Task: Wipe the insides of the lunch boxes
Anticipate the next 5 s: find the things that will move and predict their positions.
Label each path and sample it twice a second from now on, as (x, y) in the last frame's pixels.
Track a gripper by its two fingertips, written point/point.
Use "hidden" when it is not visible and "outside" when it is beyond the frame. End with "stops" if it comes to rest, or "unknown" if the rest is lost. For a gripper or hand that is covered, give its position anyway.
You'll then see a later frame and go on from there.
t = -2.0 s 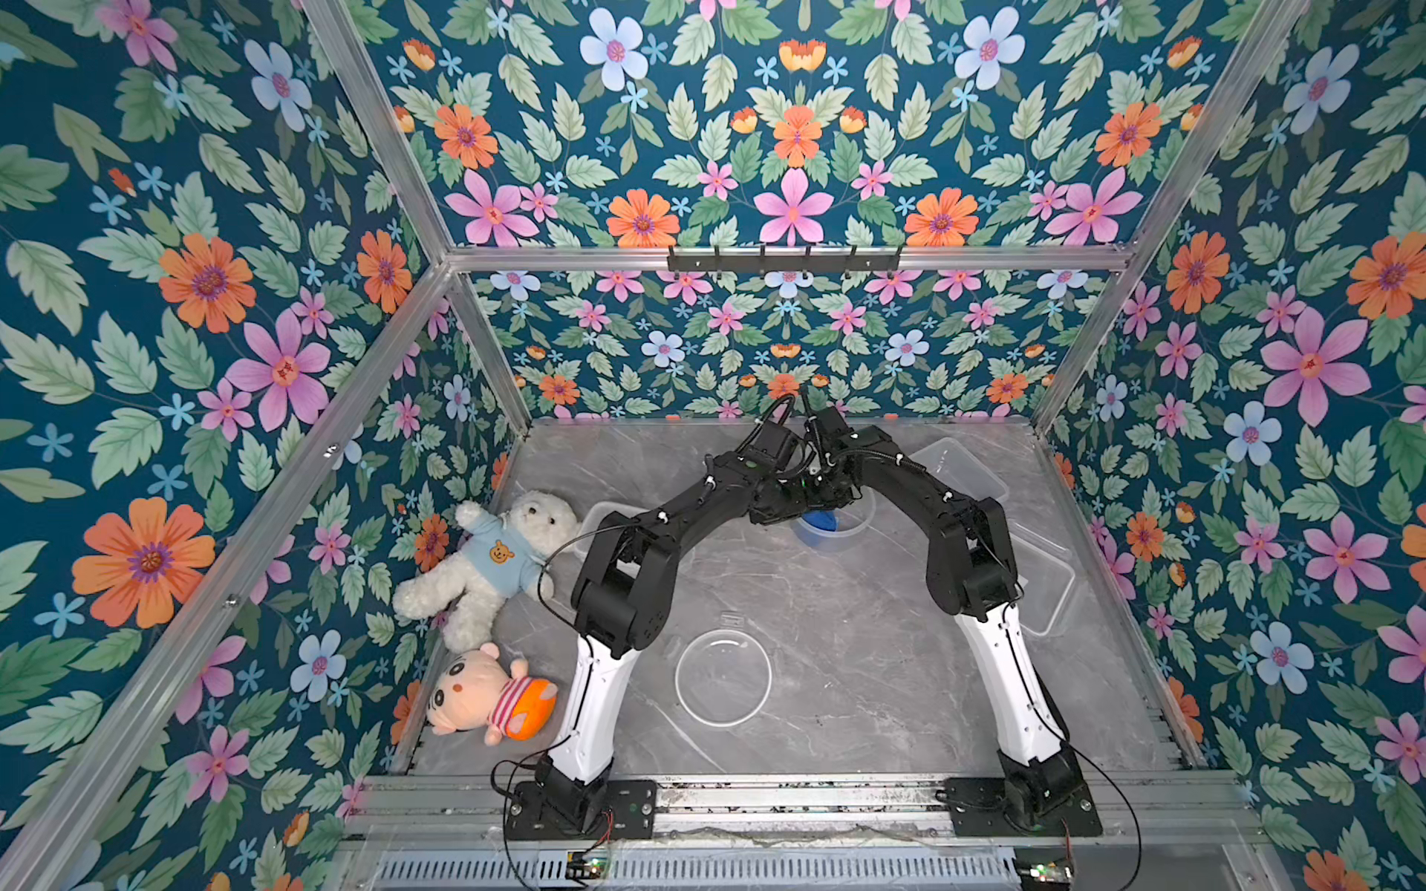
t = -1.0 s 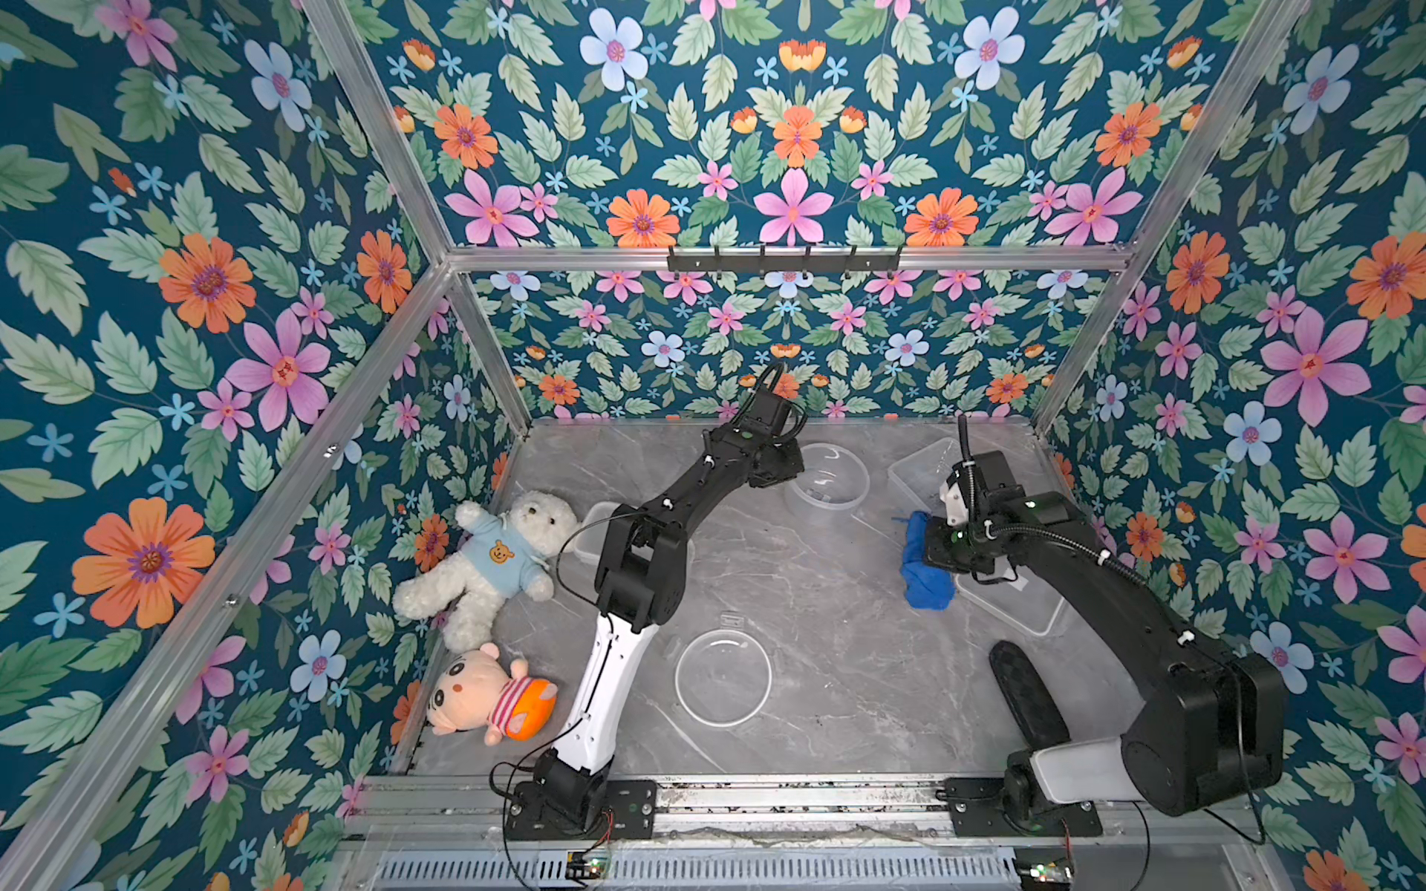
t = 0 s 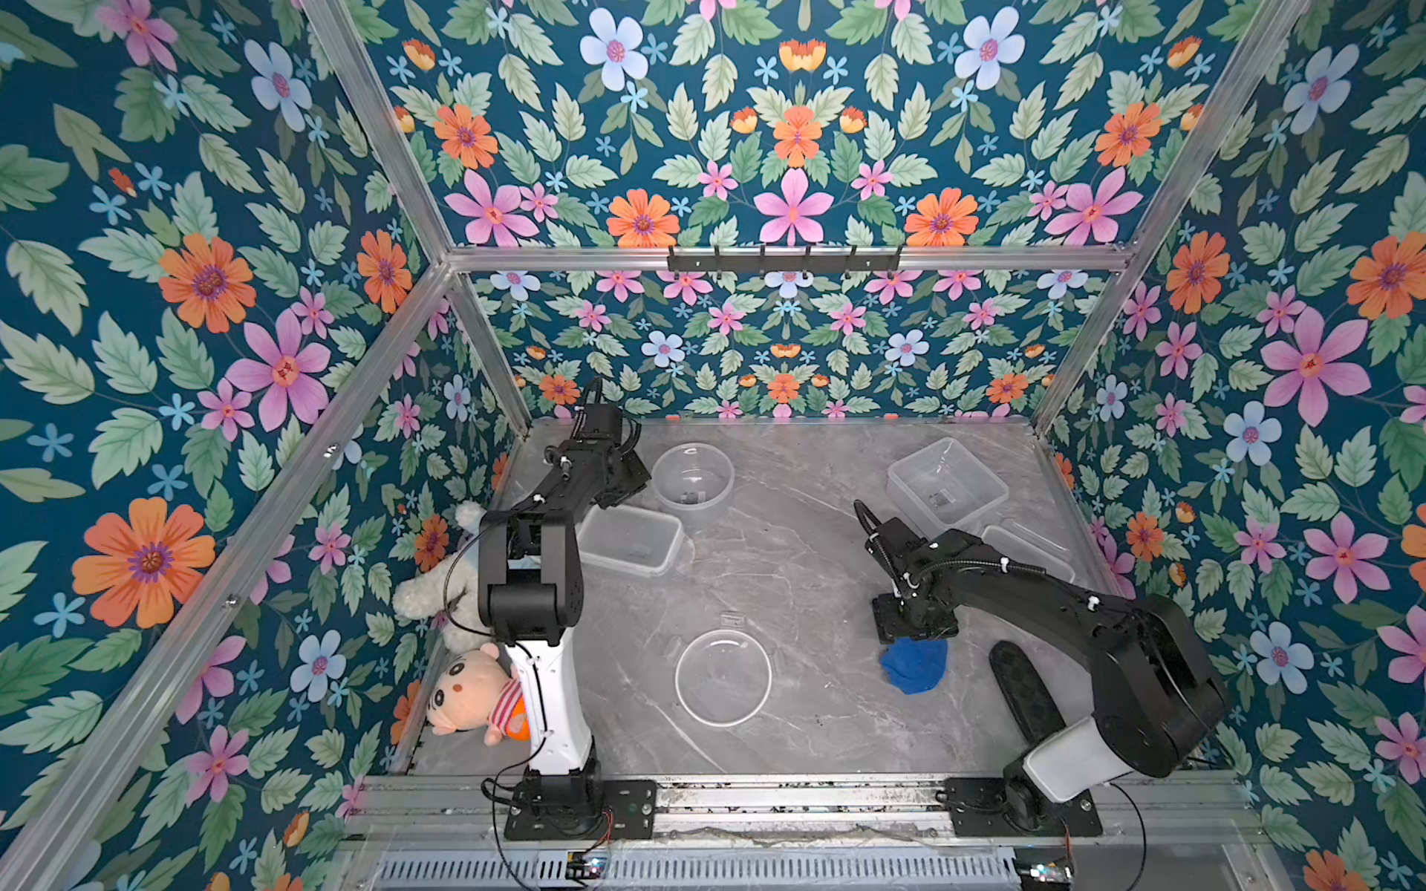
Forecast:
blue cloth: (913, 655) (883, 647) (853, 639) (858, 646) (860, 646) (866, 643) (878, 633) (882, 633) (900, 619) stops
rectangular clear lunch box: (628, 541) (628, 541) (628, 541) (628, 541) (651, 544) (728, 536) (782, 526) stops
rectangular clear lid: (628, 537) (628, 537) (628, 537) (628, 537) (651, 539) (728, 531) (782, 521) stops
robot's left gripper: (627, 490)/(637, 484) (615, 470)/(628, 461) (605, 501)/(626, 488) (579, 519)/(605, 505) (598, 542)/(626, 526) (689, 529)/(715, 514) (725, 496)/(752, 481) (736, 512)/(765, 499) (752, 512)/(779, 500) (763, 500)/(788, 489) (732, 509)/(764, 496)
robot's right gripper: (884, 639)/(925, 635) (889, 628)/(941, 626) (813, 617)/(861, 603) (826, 636)/(875, 621) (827, 639)/(875, 624) (840, 634)/(889, 624) (856, 604)/(909, 600) (879, 619)/(932, 611) (832, 556)/(871, 558) (809, 521)/(833, 534) (809, 521)/(824, 536)

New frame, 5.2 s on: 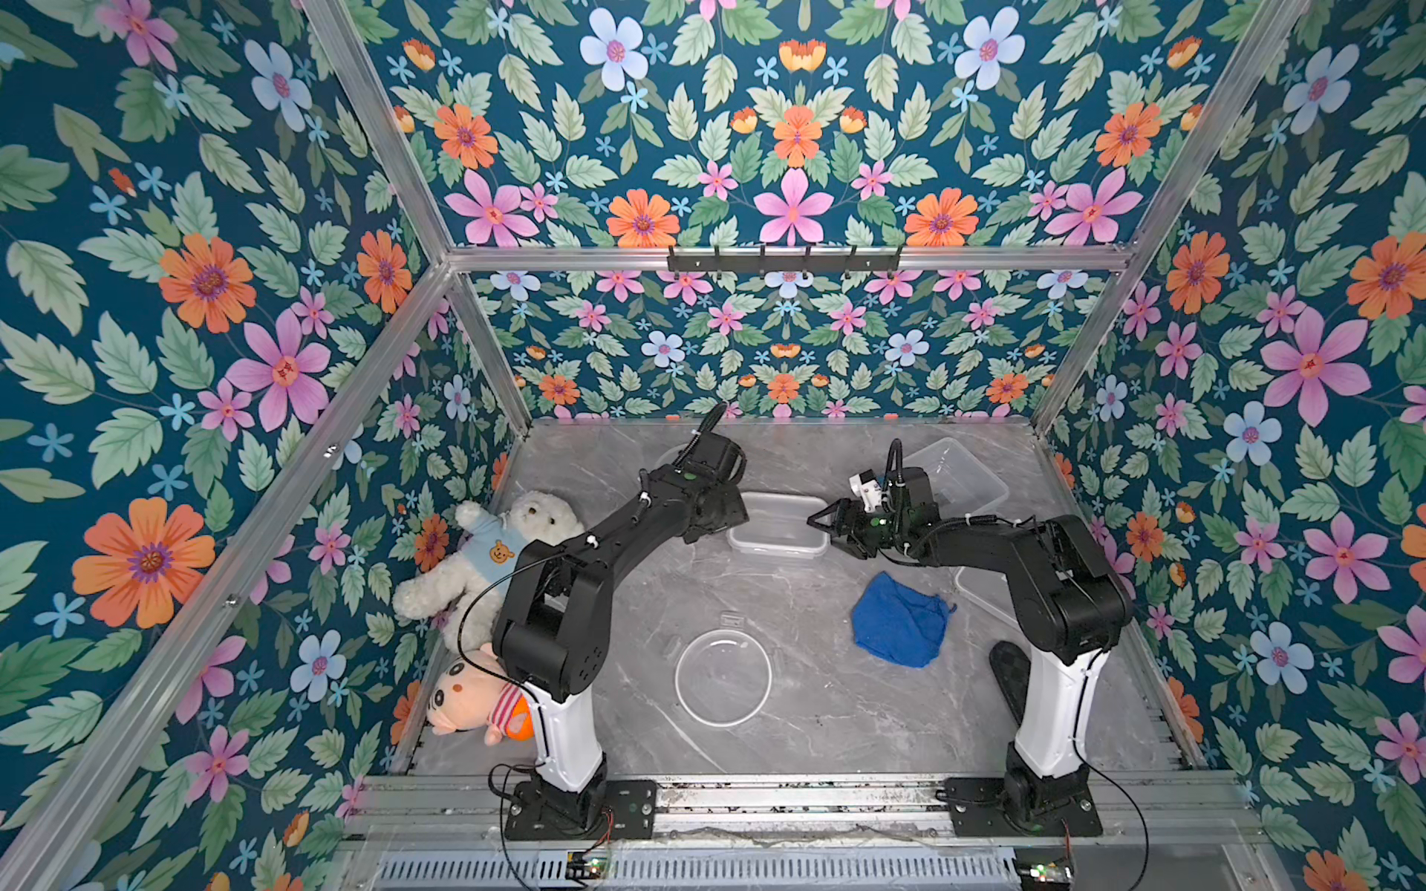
round clear lunch box: (693, 477) (688, 483) (662, 493) (634, 496) stops
rectangular clear lunch box: (780, 526) (778, 526) (778, 526) (778, 526) (780, 524) (779, 515) (773, 510) (772, 509) (771, 508) stops
rectangular clear lid: (780, 521) (778, 521) (778, 521) (778, 521) (780, 519) (779, 511) (773, 506) (772, 505) (771, 504) stops
robot's left gripper: (702, 526)/(736, 513) (672, 484)/(698, 471) (613, 497)/(642, 484) (638, 478)/(670, 464) (732, 527)/(764, 513) (734, 490)/(763, 476) (721, 448)/(749, 433) (751, 503)/(782, 493) (767, 494)/(798, 482) (754, 470)/(786, 458) (754, 492)/(782, 482)
robot's right gripper: (810, 522)/(825, 537) (811, 518)/(827, 533) (809, 515)/(825, 529) (809, 515)/(824, 528) (810, 511)/(823, 523) (809, 494)/(819, 505) (814, 471)/(833, 484) (839, 522)/(860, 529) (805, 512)/(817, 523) (799, 491)/(806, 500) (800, 500)/(805, 509)

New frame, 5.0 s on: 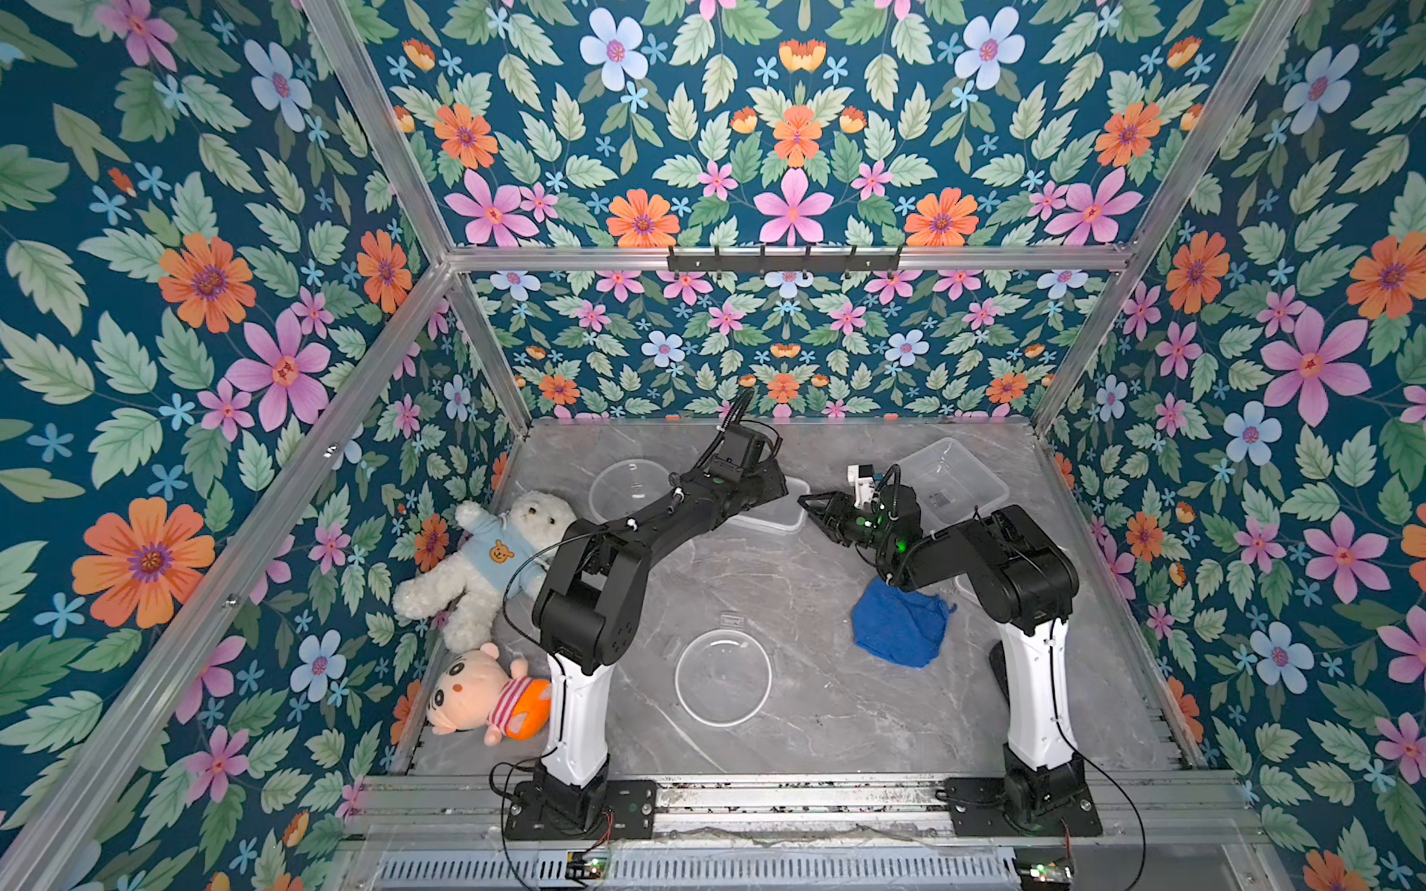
rectangular clear lunch box: (762, 503) (763, 505) (762, 503) (760, 491) (766, 478) (778, 477) (778, 477) (769, 479) (761, 481) stops
rectangular clear lid: (762, 499) (763, 500) (762, 499) (760, 486) (766, 474) (778, 472) (778, 472) (769, 474) (761, 476) stops
robot's left gripper: (754, 492)/(782, 482) (760, 490)/(786, 480) (764, 492)/(790, 482) (763, 460)/(794, 447) (752, 468)/(784, 456) (758, 455)/(788, 443) (759, 455)/(787, 444) (762, 452)/(789, 441) (765, 457)/(791, 445) (710, 403)/(740, 387) (698, 457)/(723, 439)
robot's right gripper: (800, 500)/(805, 509) (804, 502)/(807, 510) (806, 507)/(813, 515) (801, 481)/(810, 487) (806, 473)/(815, 480) (828, 472)/(840, 488) (826, 472)/(830, 485) (819, 476)/(821, 486) (822, 475)/(823, 478) (777, 465)/(777, 465) (756, 526)/(756, 526)

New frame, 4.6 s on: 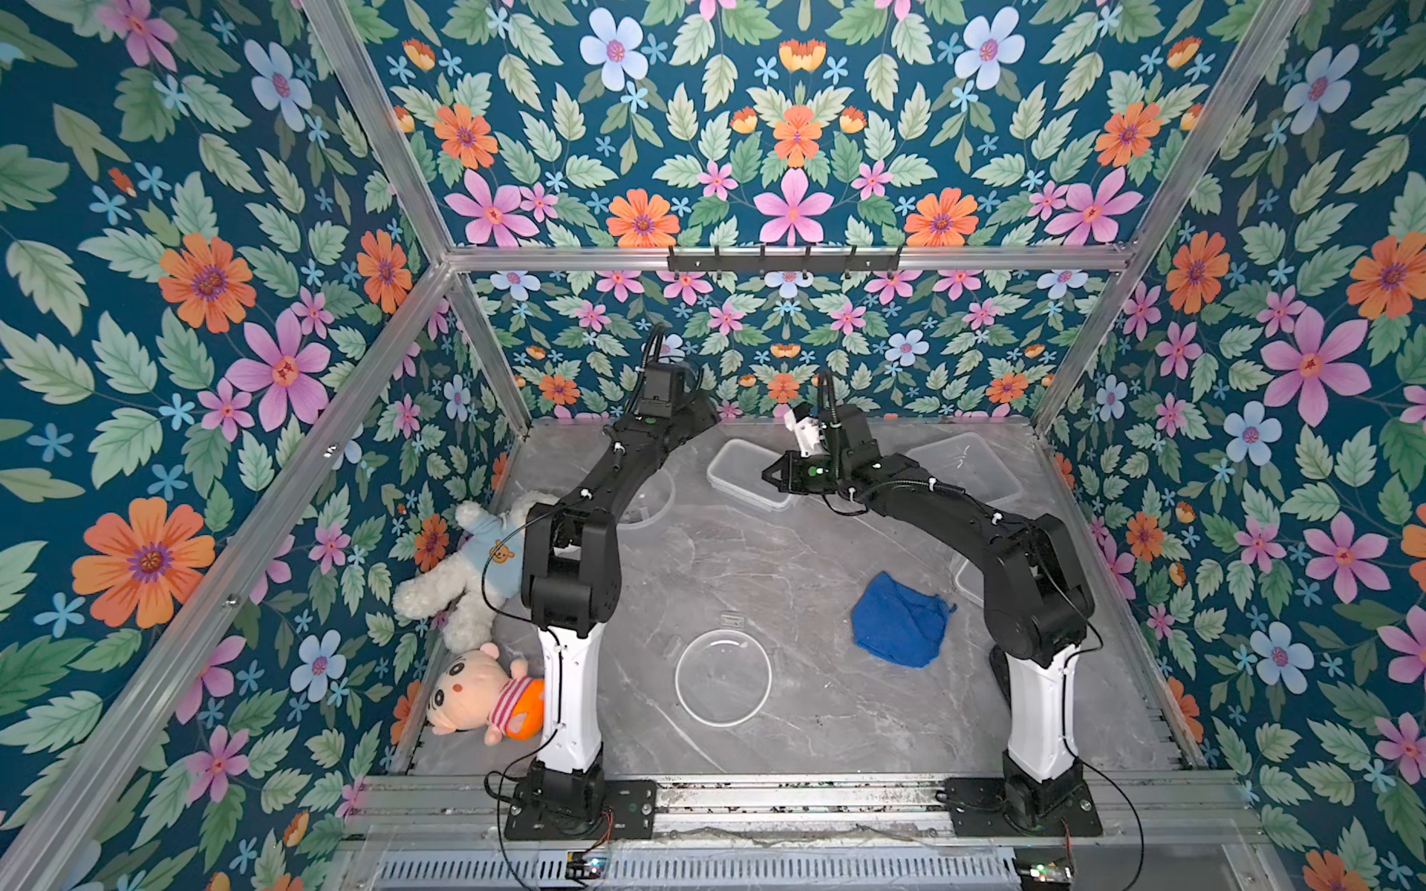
rectangular clear lunch box: (753, 477) (758, 475) (777, 470) (791, 469) stops
rectangular clear lid: (753, 472) (758, 471) (777, 466) (791, 465) stops
robot's left gripper: (689, 421)/(717, 404) (703, 462)/(727, 444) (745, 483)/(768, 464) (732, 478)/(750, 459) (743, 475)/(754, 457) (750, 473)/(756, 461) (749, 475)/(755, 466) (747, 480)/(757, 471) (740, 481)/(754, 474) (717, 432)/(745, 421) (745, 439)/(769, 427)
robot's right gripper: (766, 473)/(766, 473) (767, 526)/(768, 526) (818, 493)/(819, 493) (810, 467)/(811, 467) (809, 468)/(809, 468) (807, 468)/(807, 468) (805, 465)/(805, 465) (805, 463)/(805, 463) (800, 464)/(800, 464) (822, 476)/(822, 476) (850, 489)/(850, 489)

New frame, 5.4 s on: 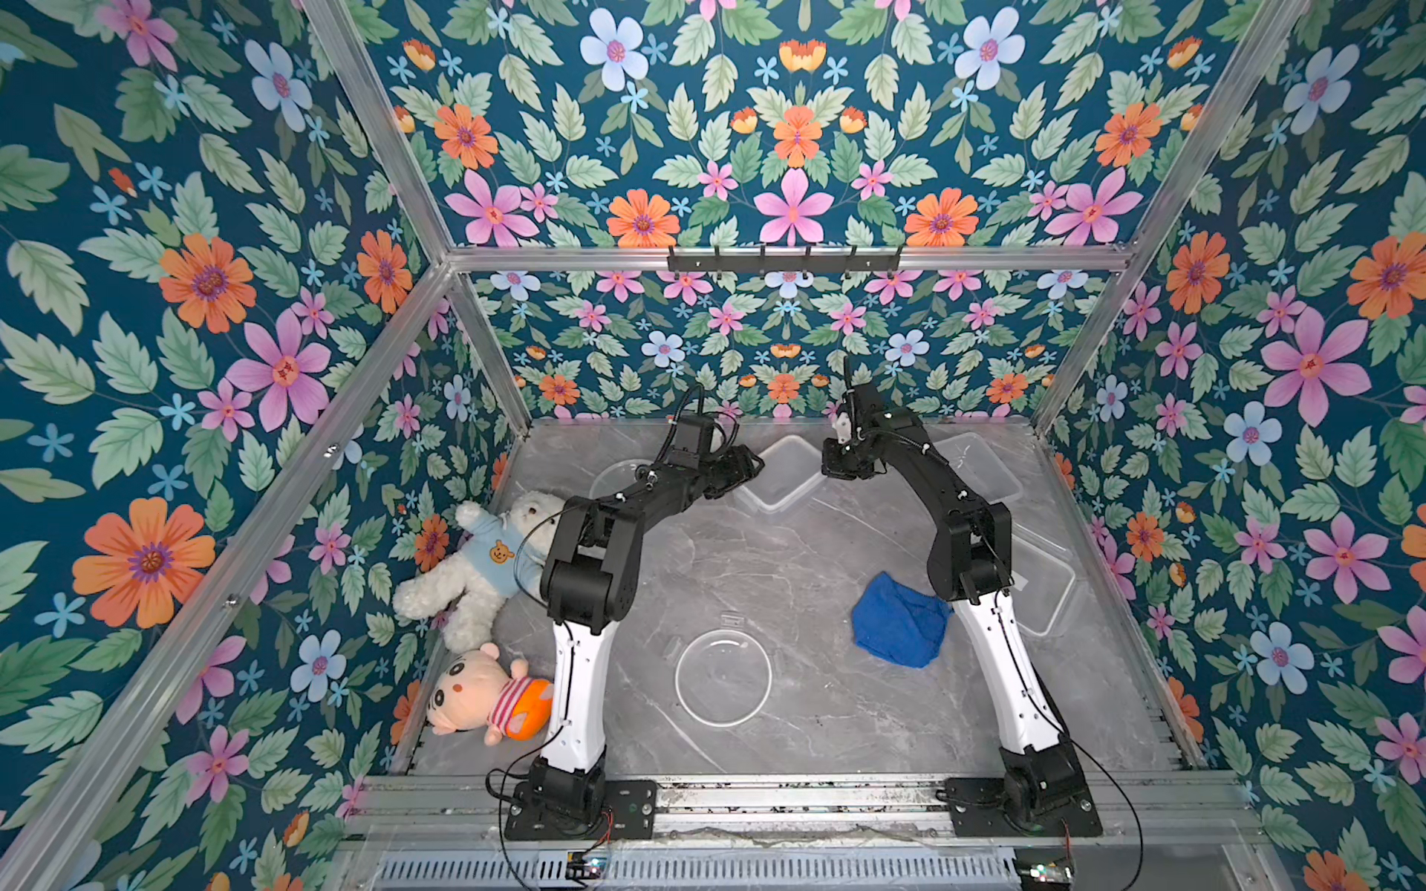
rectangular clear lunch box: (782, 477) (766, 483) (764, 483) (762, 483) (758, 483) (754, 483) (751, 483) (749, 483) (800, 481) stops
rectangular clear lid: (782, 472) (766, 479) (764, 479) (762, 479) (758, 479) (754, 479) (751, 479) (749, 479) (800, 477) stops
robot's left gripper: (739, 475)/(762, 461) (726, 476)/(752, 461) (718, 486)/(745, 470) (753, 469)/(776, 455) (763, 473)/(784, 461) (773, 475)/(792, 463) (741, 420)/(766, 407) (717, 483)/(741, 466) (769, 495)/(790, 475) (768, 494)/(780, 474) (770, 485)/(775, 475)
robot's right gripper: (824, 472)/(825, 472) (837, 456)/(837, 456) (814, 478)/(829, 489) (791, 476)/(800, 490) (791, 476)/(795, 484) (795, 474)/(795, 475) (773, 457)/(773, 457) (772, 485)/(772, 485) (803, 477)/(803, 477) stops

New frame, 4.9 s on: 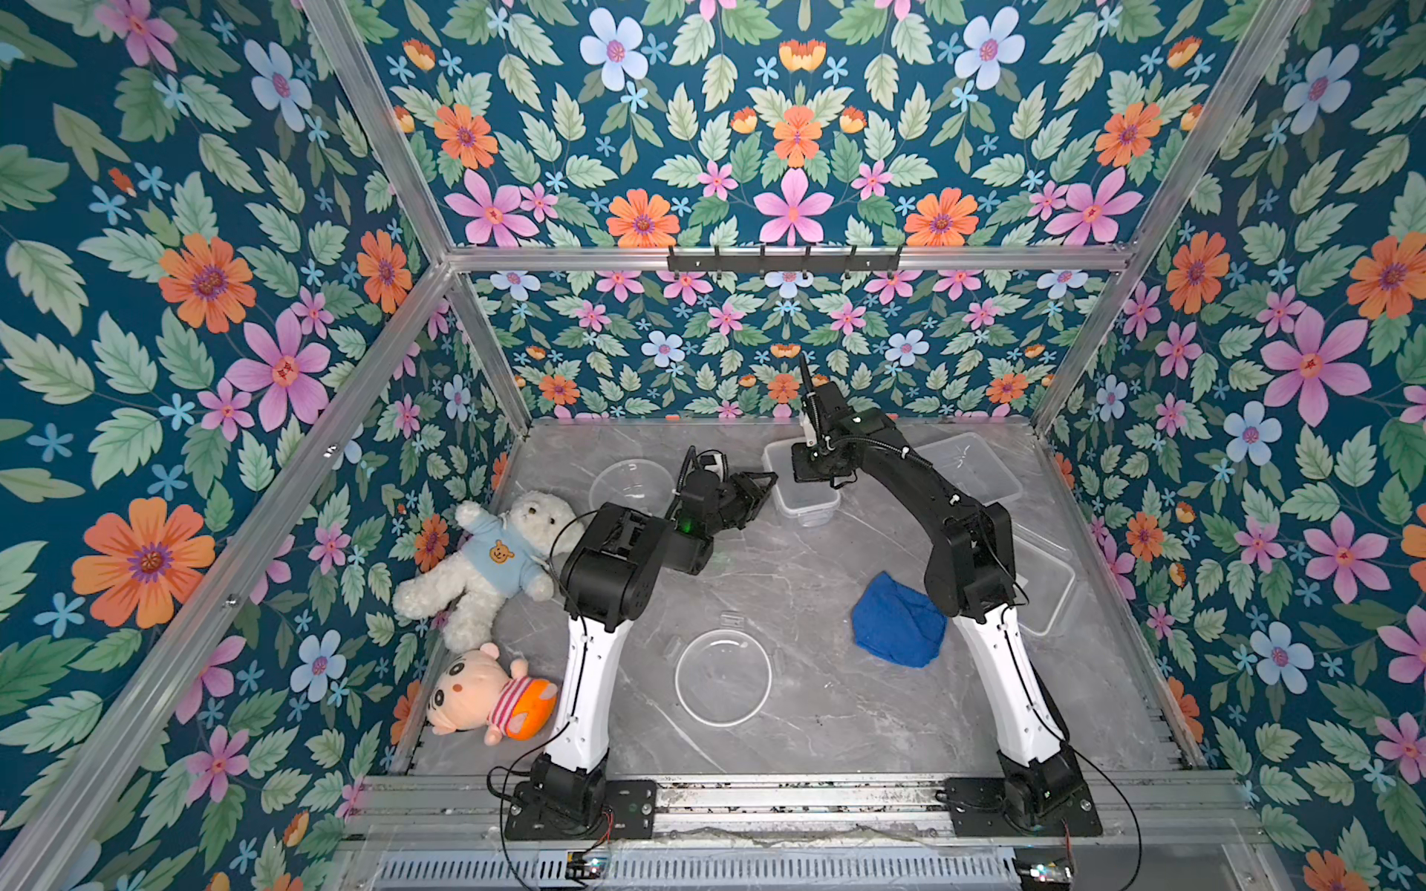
rectangular clear lunch box: (800, 481) (808, 480) (821, 477) (823, 477) (824, 477) (824, 477) (842, 475) (859, 474) (873, 472) stops
robot's left gripper: (770, 485)/(775, 474) (775, 483)/(778, 478) (767, 468)/(779, 455) (818, 457)/(832, 446) (823, 459)/(837, 448) (823, 460)/(836, 450) (822, 459)/(836, 448) (804, 440)/(825, 424) (724, 423)/(747, 404) (681, 450)/(706, 430) (672, 459)/(697, 439)
robot's right gripper: (805, 476)/(806, 476) (802, 473)/(803, 473) (816, 474)/(817, 474) (851, 479)/(874, 493) (850, 464)/(863, 483) (857, 459)/(864, 471) (858, 462)/(859, 462) (860, 436)/(860, 436) (787, 457)/(787, 457) (735, 508)/(736, 508) (674, 585)/(688, 571)

